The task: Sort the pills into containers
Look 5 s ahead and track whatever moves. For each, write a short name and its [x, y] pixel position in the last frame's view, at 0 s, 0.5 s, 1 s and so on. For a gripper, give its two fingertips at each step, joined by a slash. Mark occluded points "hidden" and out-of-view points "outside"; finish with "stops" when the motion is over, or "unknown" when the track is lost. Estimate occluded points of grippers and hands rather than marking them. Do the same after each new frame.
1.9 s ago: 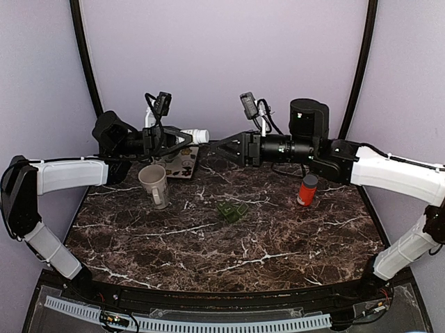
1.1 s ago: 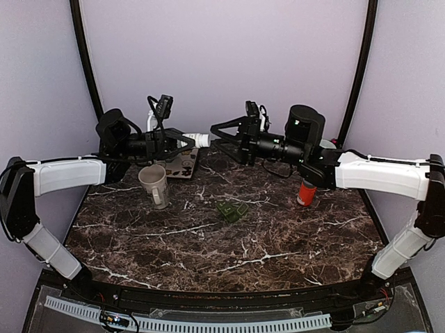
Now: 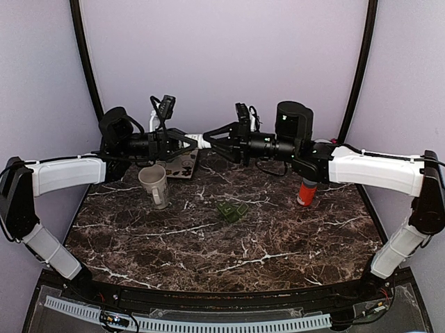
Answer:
white pill bottle: [193, 141] [191, 138] [191, 136] [192, 136] [193, 135] [195, 135] [196, 137] [199, 154] [204, 168] [211, 188] [215, 195]
white bottle cap: [207, 141] [205, 137] [204, 135] [207, 135] [210, 135] [216, 135] [225, 134] [238, 140] [248, 144] [254, 149] [257, 155]
robot's left gripper: [200, 143]/[196, 145] [199, 138]/[195, 140] [197, 138]/[193, 138] [197, 136]/[192, 136] [199, 138]/[194, 137] [199, 137]/[194, 137] [200, 138]/[196, 138] [204, 153]/[203, 154] [208, 168]/[208, 169] [215, 188]/[216, 189] [217, 195]/[219, 196]
robot's right gripper: [204, 138]/[206, 144] [202, 135]/[206, 138] [202, 138]/[205, 134] [204, 136]/[207, 131] [206, 138]/[209, 132] [211, 140]/[214, 135] [221, 138]/[224, 132] [233, 143]/[237, 138] [243, 146]/[247, 142] [250, 151]/[254, 147] [253, 157]/[257, 153]

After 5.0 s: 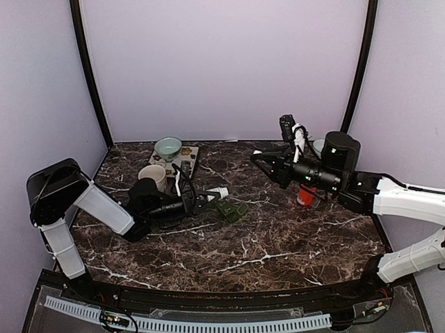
white pill bottle: [215, 194] [217, 201] [218, 209] [220, 211] [221, 212] [222, 213] stops
white bottle cap: [257, 155] [259, 156] [261, 157] [263, 159] [264, 159] stops
robot's left gripper: [217, 195]/[219, 195] [220, 206]/[223, 206] [220, 209]/[223, 210] [222, 211]/[225, 212] [223, 213]/[227, 213] [224, 212]/[228, 212] [224, 214]/[228, 214] stops
robot's right gripper: [252, 157]/[257, 153] [256, 157]/[260, 154] [256, 160]/[260, 156] [258, 161]/[262, 157] [261, 160]/[265, 156] stops

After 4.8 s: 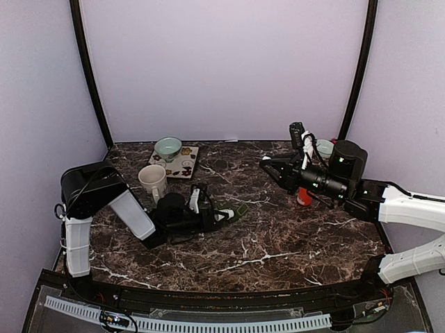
white bottle cap: [266, 160] [266, 161] [266, 161] [266, 161] [266, 161] [266, 161] [266, 161] [266, 162] [264, 163] [261, 166] [257, 170]
robot's right gripper: [261, 163]/[266, 159] [261, 163]/[265, 159] [261, 163]/[265, 159] [261, 163]/[265, 159] [261, 163]/[265, 159] [261, 163]/[265, 159] [261, 163]/[265, 160] [261, 164]/[265, 160] [260, 164]/[264, 161] [257, 167]/[261, 164] [252, 173]/[256, 170]

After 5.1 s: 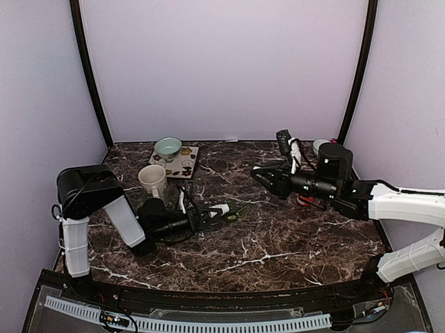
white pill bottle: [216, 211] [212, 203] [202, 188] [190, 173] [183, 172] [180, 173] [177, 173] stops
white bottle cap: [257, 171] [249, 171] [240, 171] [226, 168] [210, 167] [198, 169] [194, 166] [191, 165] [192, 167] stops
robot's left gripper: [218, 211]/[221, 211] [219, 210]/[220, 210] [212, 188]/[210, 188] [195, 172]/[188, 174] [188, 171]/[180, 173] [188, 174]/[180, 176] stops
robot's right gripper: [252, 173]/[256, 170] [244, 180]/[248, 176] [234, 182]/[238, 178] [219, 170]/[223, 165] [200, 175]/[204, 170] [193, 173]/[197, 167] [187, 167]/[191, 162] [186, 167]/[190, 162] [187, 169]/[191, 164] stops

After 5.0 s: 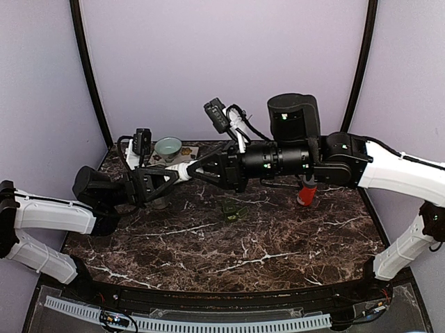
white pill bottle: [176, 173] [174, 171] [173, 169] [175, 167] [178, 164] [179, 164] [180, 165] [180, 164] [180, 161] [179, 158] [177, 155]
white bottle cap: [193, 168] [191, 165] [189, 164] [192, 162] [196, 159] [197, 158] [197, 157] [197, 155] [196, 151] [195, 147] [194, 145]
robot's left gripper: [186, 174]/[177, 176] [184, 172]/[175, 174] [183, 172]/[174, 173] [184, 169]/[175, 171] [188, 167]/[178, 168] [193, 166]/[184, 168] [193, 169]/[184, 172] [192, 167]/[184, 171] [189, 161]/[183, 165] [188, 158]/[183, 162] [186, 154]/[181, 159]
robot's right gripper: [188, 171]/[193, 166] [186, 168]/[190, 163] [185, 167]/[190, 161] [185, 164]/[190, 158] [188, 165]/[193, 158] [191, 166]/[196, 159] [190, 166]/[195, 160] [187, 162]/[192, 158] [184, 154]/[190, 152] [186, 150]/[191, 149] [186, 145]/[190, 146]

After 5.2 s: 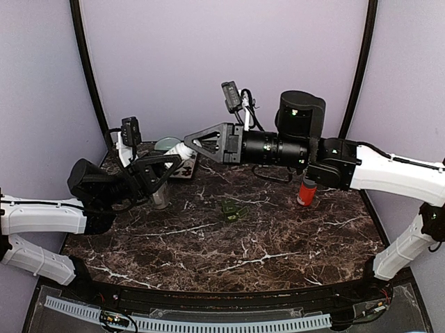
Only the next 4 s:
white pill bottle: [177, 154] [175, 151] [172, 146] [174, 146] [175, 144] [175, 143] [175, 143] [175, 135] [175, 127]
white bottle cap: [193, 144] [191, 140] [190, 135] [191, 135] [193, 134] [193, 131] [192, 130] [190, 121] [190, 113]
robot's left gripper: [184, 153]/[179, 158] [183, 146]/[178, 152] [181, 144]/[177, 149] [182, 144]/[180, 148] [184, 144]/[181, 148] [184, 143]/[179, 148] [184, 142]/[180, 147] [184, 134]/[180, 138] [185, 127]/[180, 131]
robot's right gripper: [185, 145]/[189, 146] [182, 137]/[185, 139] [181, 136]/[184, 137] [182, 135]/[187, 136] [183, 134]/[188, 135] [182, 132]/[186, 133] [182, 132]/[186, 133] [180, 123]/[184, 124] [177, 118]/[182, 119]

